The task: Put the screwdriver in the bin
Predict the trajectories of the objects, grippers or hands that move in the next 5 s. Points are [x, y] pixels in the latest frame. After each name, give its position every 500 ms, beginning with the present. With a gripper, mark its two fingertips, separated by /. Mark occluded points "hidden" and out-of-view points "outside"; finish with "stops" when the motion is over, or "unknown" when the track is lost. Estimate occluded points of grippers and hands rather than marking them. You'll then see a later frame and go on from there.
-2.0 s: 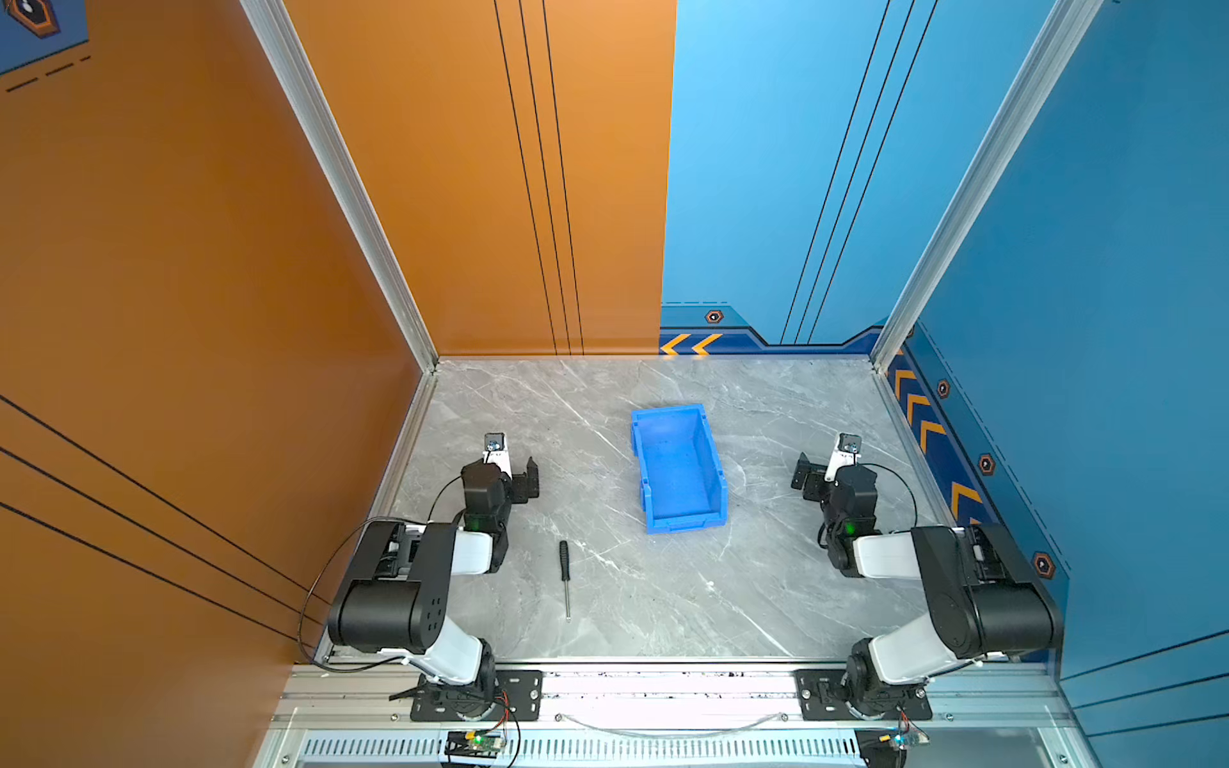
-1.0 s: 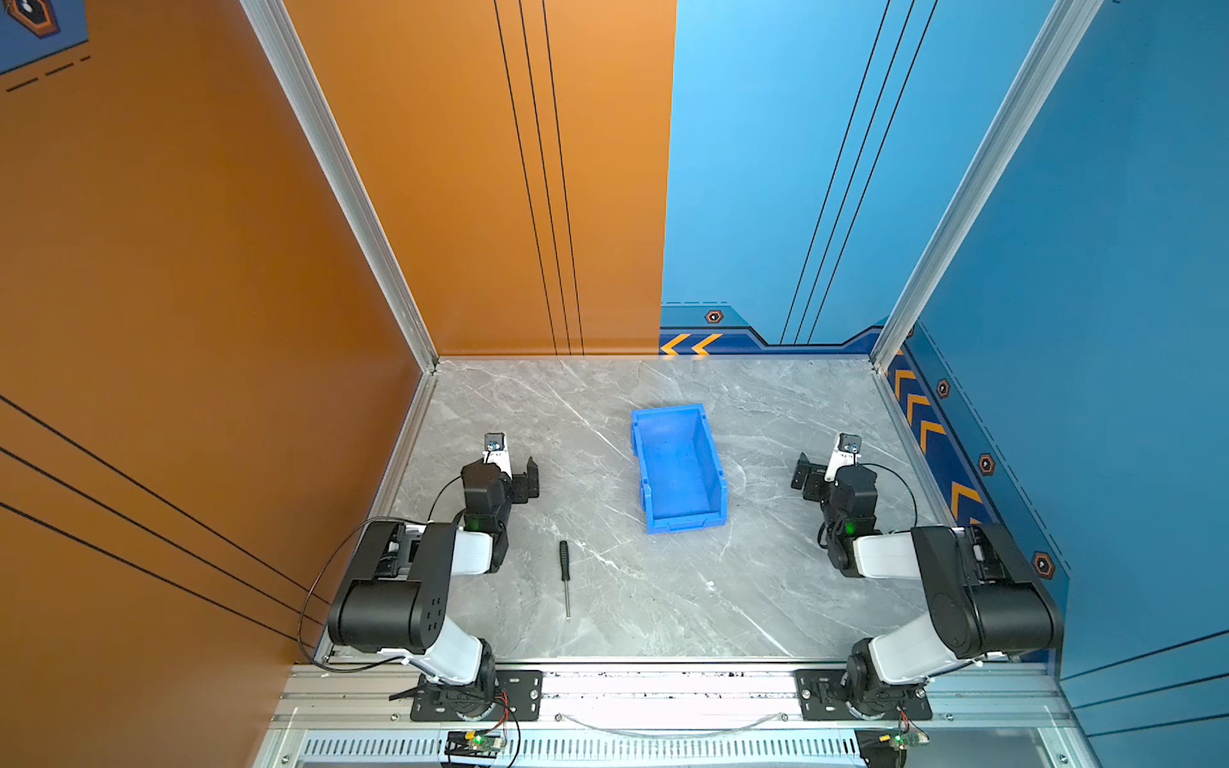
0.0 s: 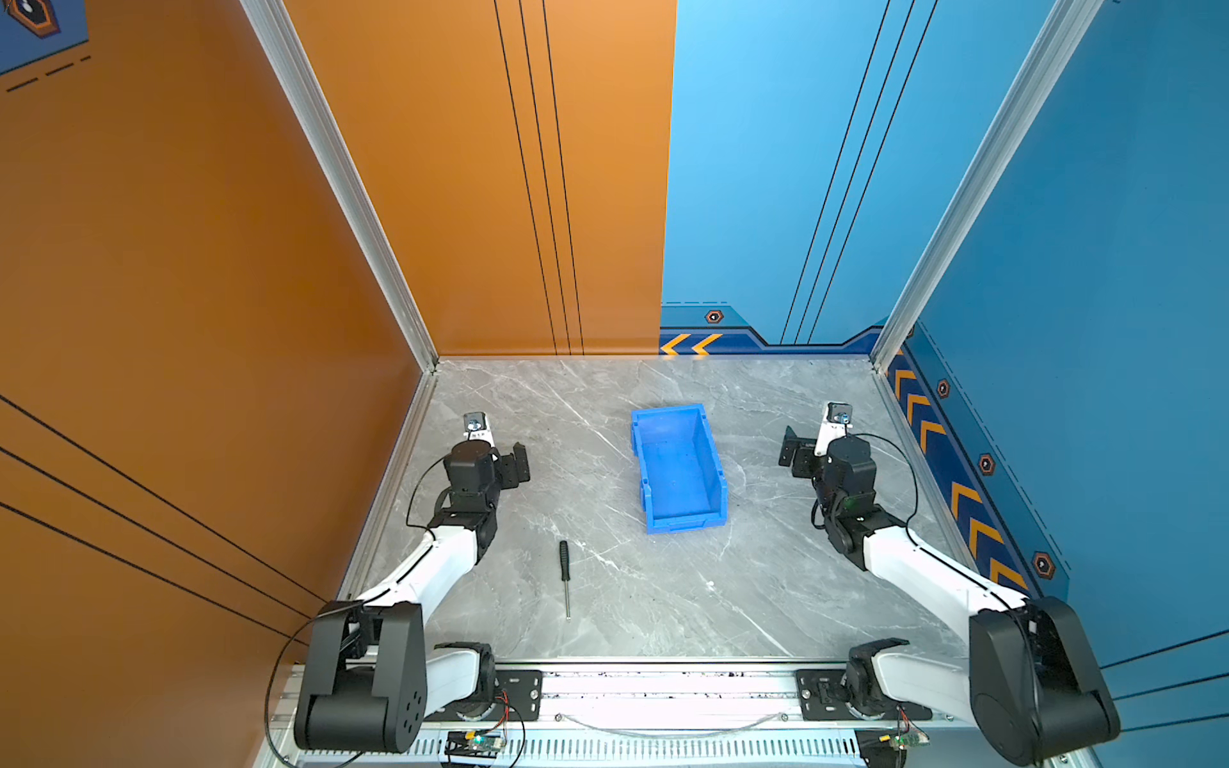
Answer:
black-handled screwdriver: [565, 576] [565, 576] [565, 576] [565, 576] [565, 576] [565, 576] [570, 572] [628, 483] [681, 466] [679, 479] [676, 482]
robot's left gripper: [470, 453]/[519, 447] [479, 479]/[526, 464] [508, 516]/[556, 505] [524, 539]/[572, 525] [538, 559]/[583, 549] [558, 562]/[578, 559] [566, 557]/[573, 556] [621, 457]/[629, 455] [680, 441]/[687, 440] [674, 458]/[681, 457] [670, 467]/[677, 466]
robot's right gripper: [789, 429]/[841, 433] [754, 438]/[808, 443] [684, 509]/[730, 483] [661, 565]/[693, 517] [658, 590]/[683, 535] [653, 586]/[679, 533] [675, 561]/[706, 514] [717, 523]/[758, 491] [740, 506]/[787, 485] [750, 500]/[797, 482] [758, 501]/[805, 484]

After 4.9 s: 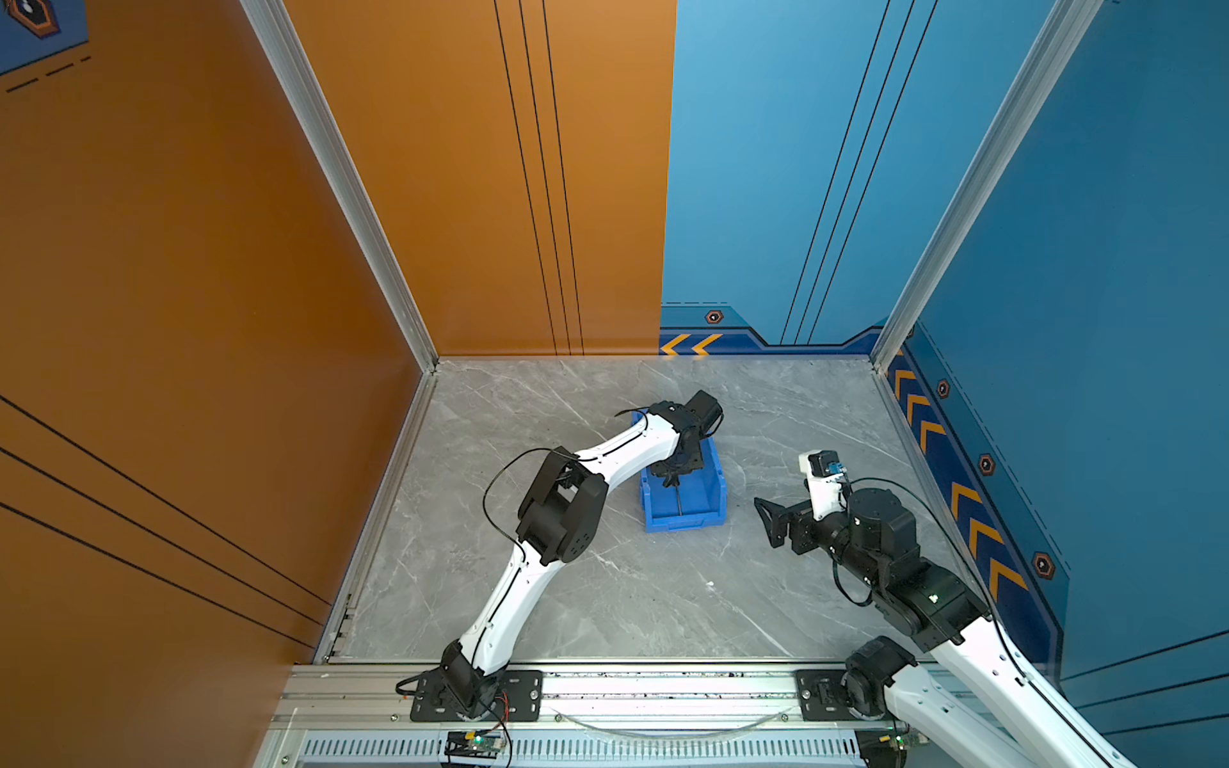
robot's left gripper: [671, 467]/[677, 466] [668, 469]/[678, 467] [663, 468]/[680, 466] [668, 457]/[687, 456] [655, 431]/[700, 429] [579, 436]/[633, 449] [466, 490]/[520, 482] [455, 514]/[507, 506] [463, 495]/[512, 487] [469, 472]/[517, 465] [475, 470]/[521, 465]
robot's right gripper: [756, 501]/[804, 483] [761, 501]/[809, 484] [763, 503]/[812, 486] [771, 505]/[820, 487] [782, 506]/[833, 491] [785, 499]/[838, 489] [803, 495]/[860, 496] [806, 503]/[861, 504] [799, 496]/[853, 496] [790, 471]/[841, 472] [797, 459]/[847, 463]

